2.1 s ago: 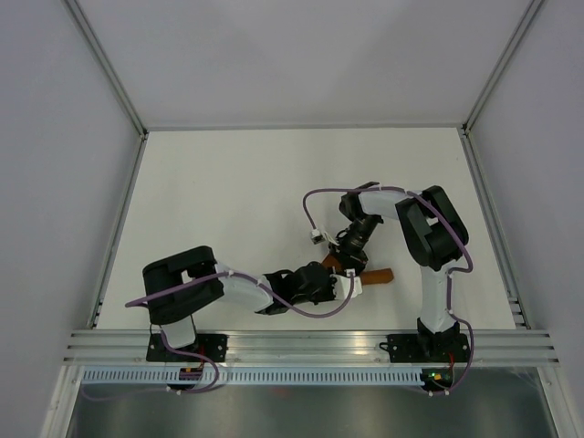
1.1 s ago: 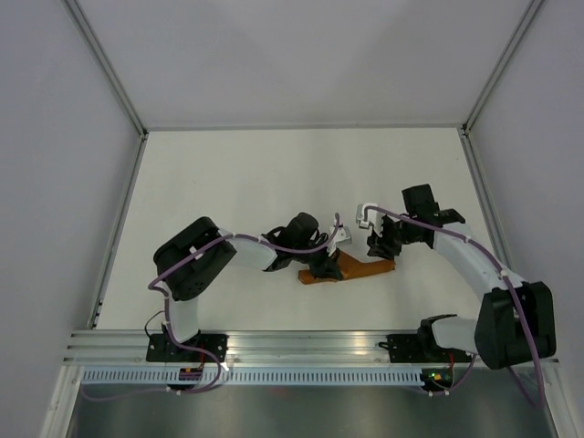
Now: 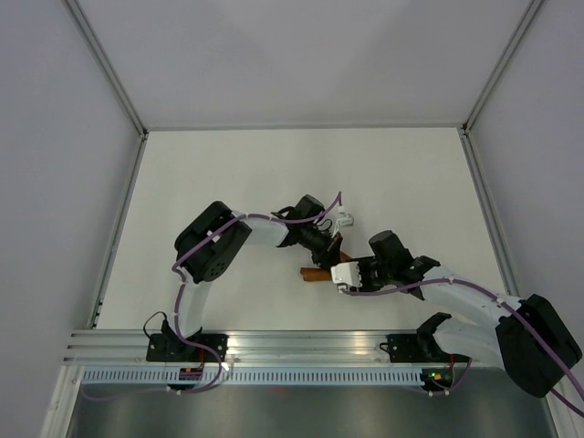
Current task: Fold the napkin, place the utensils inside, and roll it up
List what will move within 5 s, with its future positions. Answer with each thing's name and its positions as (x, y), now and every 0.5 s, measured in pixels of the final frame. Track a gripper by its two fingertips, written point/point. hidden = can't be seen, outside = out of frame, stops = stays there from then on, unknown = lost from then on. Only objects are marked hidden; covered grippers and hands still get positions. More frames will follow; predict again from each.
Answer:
robot's left gripper: (342, 276)/(342, 276) (340, 277)/(340, 277) (340, 281)/(340, 281) (338, 280)/(339, 281) (320, 250)/(327, 255) (289, 235)/(300, 242) (315, 254)/(324, 270) (330, 269)/(335, 286) (340, 279)/(340, 282) (346, 271)/(346, 271) (344, 266)/(344, 266)
robot's right gripper: (354, 283)/(352, 268) (353, 281)/(350, 266) (352, 288)/(349, 271) (344, 280)/(344, 277) (342, 277)/(340, 274) (341, 275)/(340, 272) (340, 275)/(339, 273) (342, 281)/(341, 279) (345, 283)/(344, 281) (351, 275)/(351, 258) (366, 243)/(371, 221)

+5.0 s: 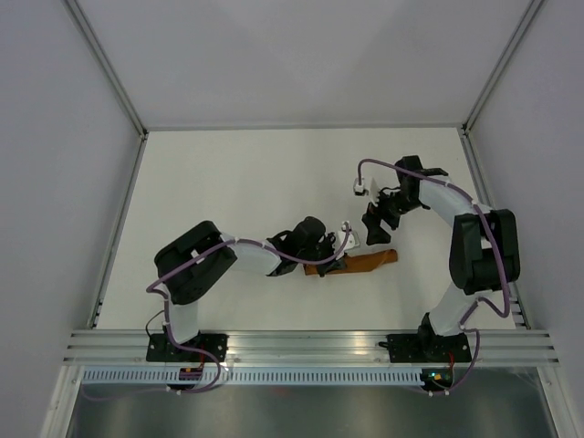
rolled brown napkin: (351, 264) (352, 263) (353, 265) (352, 269) (348, 271) (344, 269) (342, 267) (340, 269) (340, 270) (342, 261) (346, 251)
robot's left gripper: (344, 266)/(344, 266) (346, 266)/(346, 266) (346, 266)/(346, 266) (346, 272)/(346, 272) (340, 272)/(341, 274) (324, 258)/(328, 260) (289, 215)/(292, 215) (296, 268)/(296, 268) (314, 272)/(314, 272) (317, 265)/(317, 265) (322, 257)/(322, 257)
robot's right gripper: (367, 242)/(372, 220) (374, 260)/(377, 234) (368, 271)/(368, 244) (362, 275)/(359, 251) (356, 275)/(354, 266) (353, 271)/(352, 267) (351, 271)/(350, 267) (346, 274)/(346, 271) (345, 282)/(346, 270) (346, 272)/(348, 261) (347, 257)/(351, 243)

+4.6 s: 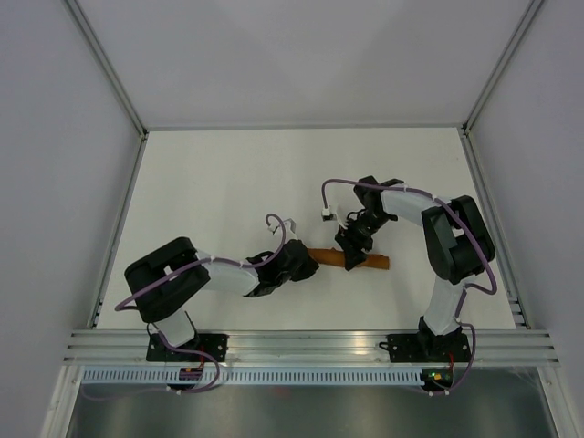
rolled brown napkin: (342, 259) (346, 250) (349, 244) (350, 245) (350, 245) (353, 243) (357, 239) stops
robot's left gripper: (317, 265)/(317, 265) (322, 258)/(322, 258) (321, 258)/(321, 258) (321, 256)/(321, 256) (321, 255)/(321, 255) (321, 247)/(321, 247) (329, 225)/(329, 225) (335, 219)/(335, 219) (344, 210)/(344, 210) (346, 212)/(346, 212) (330, 206)/(336, 204)
robot's right gripper: (347, 268)/(349, 257) (348, 256)/(352, 242) (352, 256)/(356, 241) (350, 248)/(354, 232) (354, 228)/(363, 216) (371, 223)/(376, 218) (380, 240)/(383, 236) (380, 253)/(383, 248) (375, 259)/(377, 255) (374, 256)/(377, 253) (395, 223)/(408, 216)

